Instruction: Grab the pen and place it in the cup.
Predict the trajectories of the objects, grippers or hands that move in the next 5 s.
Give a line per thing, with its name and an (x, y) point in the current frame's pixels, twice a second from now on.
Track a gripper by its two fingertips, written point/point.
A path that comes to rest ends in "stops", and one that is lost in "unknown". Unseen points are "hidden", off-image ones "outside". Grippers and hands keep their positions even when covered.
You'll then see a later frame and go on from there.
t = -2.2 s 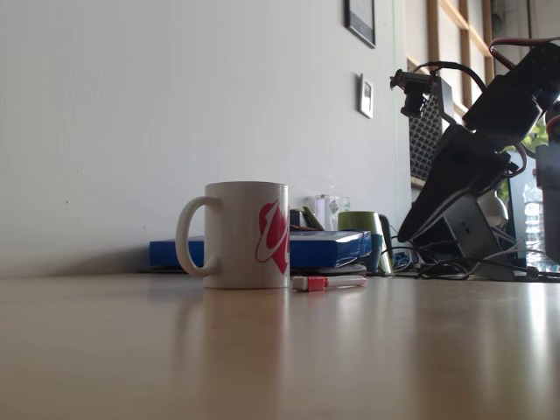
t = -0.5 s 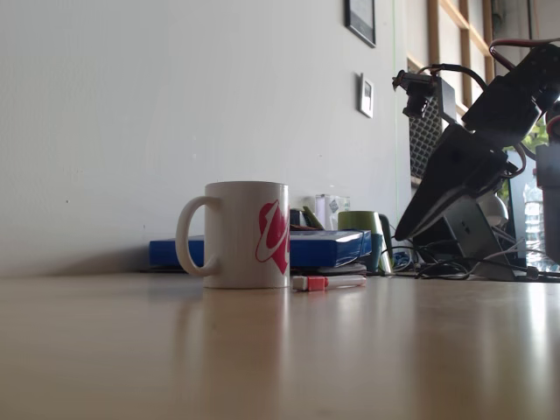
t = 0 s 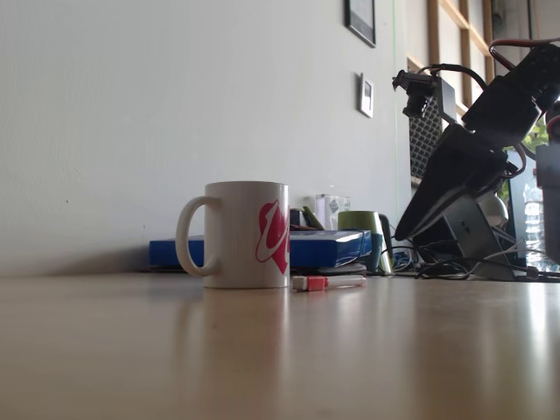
gripper: (377, 217)/(377, 217) (365, 224)/(365, 224) (311, 214)/(325, 225) (299, 236)/(318, 246) (278, 230)/(296, 240) (295, 254)/(316, 262) (301, 269)/(321, 273) (312, 280)/(331, 283) (308, 290)/(326, 292) stops

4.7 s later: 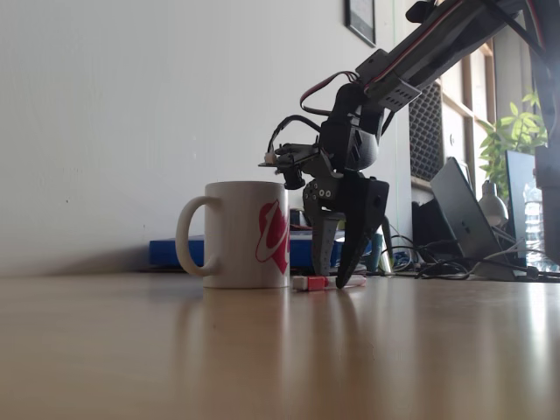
red and white marker pen: (329, 283) (331, 283) (336, 283) (338, 283) (348, 252) (323, 187) (289, 116) (258, 78) (249, 99) (251, 129) (251, 139)
gripper: (307, 291)/(324, 292) (309, 297)/(327, 297) (309, 297)/(326, 297) (310, 295)/(316, 295) (318, 265)/(324, 266) (310, 192)/(316, 194) (274, 112)/(279, 116) (248, 57)/(250, 62) (252, 88)/(252, 93) (250, 112)/(250, 117) (249, 123)/(249, 128)

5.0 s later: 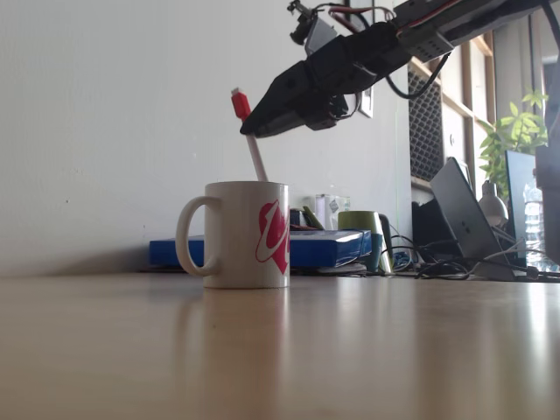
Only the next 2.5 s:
red and white marker pen: (251, 139) (250, 135) (245, 139) (243, 186) (243, 214) (244, 226)
gripper: (249, 123)/(249, 128) (248, 116)/(248, 121) (245, 117)/(245, 122) (241, 122)/(242, 130) (241, 122)/(241, 144) (241, 122)/(241, 144)

